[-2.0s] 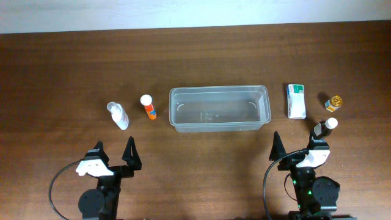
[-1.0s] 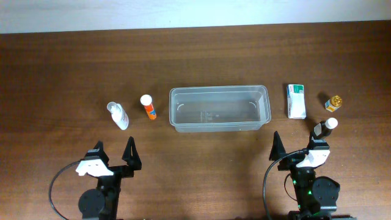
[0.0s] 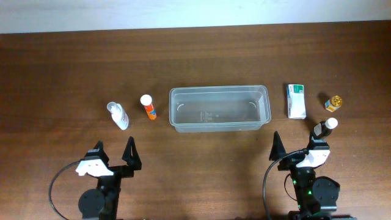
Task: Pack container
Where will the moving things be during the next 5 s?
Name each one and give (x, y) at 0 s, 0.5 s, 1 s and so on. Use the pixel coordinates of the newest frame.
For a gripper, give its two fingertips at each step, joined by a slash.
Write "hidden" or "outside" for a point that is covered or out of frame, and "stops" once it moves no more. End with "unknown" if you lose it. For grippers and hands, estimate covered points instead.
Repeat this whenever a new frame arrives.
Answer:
robot's right gripper: (277, 133)/(307, 132) (276, 133)/(306, 132) (266, 138)/(295, 123) (291, 97)/(329, 94) (283, 70)/(317, 69) (291, 82)/(320, 82) (289, 92)/(315, 93) (287, 97)/(310, 98) (284, 100)/(306, 102) (283, 101)/(305, 103) (289, 101)/(300, 102)

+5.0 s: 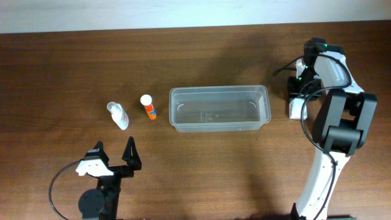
white and green box: (298, 102) (295, 92) (289, 70) (231, 83) (211, 106) (210, 109) (206, 112) (201, 114) stops
robot's right gripper: (289, 101)/(300, 102) (287, 89)/(297, 91) (279, 67)/(289, 68) (215, 83)/(225, 79) (212, 109)/(220, 102) (208, 112)/(215, 104) (206, 115)/(211, 104) (205, 110)/(212, 99) (263, 63)/(290, 56) (310, 101)/(345, 106) (319, 107)/(351, 114)

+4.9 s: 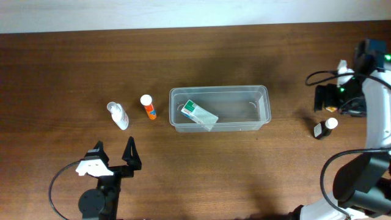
dark bottle with white cap: (325, 128) (325, 128) (325, 128) (325, 128) (325, 128) (324, 128) (322, 128) (320, 129) (322, 107) (281, 91) (248, 84)
robot's right gripper: (316, 108)/(348, 114) (314, 110)/(344, 117) (308, 119)/(337, 125) (308, 122)/(336, 128) (306, 127)/(331, 131) (310, 127)/(327, 130) (314, 128)/(324, 130) (314, 129)/(321, 130) (318, 105)/(325, 107) (275, 85)/(282, 84) (241, 84)/(248, 82)

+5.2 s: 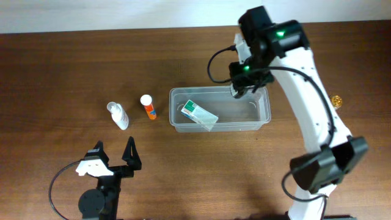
dark bottle with white cap: (240, 87) (236, 95) (233, 99) (232, 101) (232, 103) stops
robot's right gripper: (235, 87)/(242, 86) (231, 96)/(238, 95) (229, 96)/(236, 95) (227, 102)/(234, 102) (227, 103)/(234, 103) (226, 106)/(235, 105) (226, 102)/(237, 101) (256, 69)/(272, 68) (315, 71)/(346, 80) (333, 94)/(360, 108) (324, 95)/(349, 108)

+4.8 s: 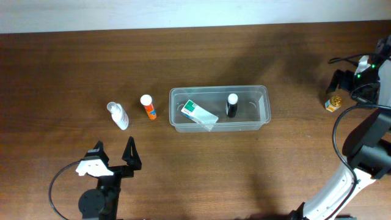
robot's right gripper: (327, 92)/(353, 105) (321, 99)/(346, 111) (322, 103)/(348, 114) (322, 103)/(347, 113) (324, 102)/(347, 112) (325, 106)/(342, 113) (327, 106)/(339, 111) (327, 106)/(338, 111) (324, 107)/(334, 112) (328, 99)/(338, 104) (328, 96)/(340, 102)

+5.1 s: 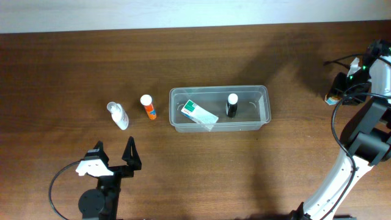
small jar with gold lid: (333, 97) (332, 97) (332, 97) (332, 97) (333, 96) (336, 91) (321, 84) (296, 79) (270, 92) (254, 101) (252, 105)
robot's right gripper: (328, 96)/(340, 102) (323, 96)/(336, 101) (325, 95)/(336, 99) (323, 98)/(333, 102) (325, 100)/(331, 103) (326, 95)/(332, 98) (318, 81)/(325, 84) (278, 83)/(286, 83) (250, 96)/(258, 96) (247, 105)/(255, 105) (246, 110)/(254, 110)

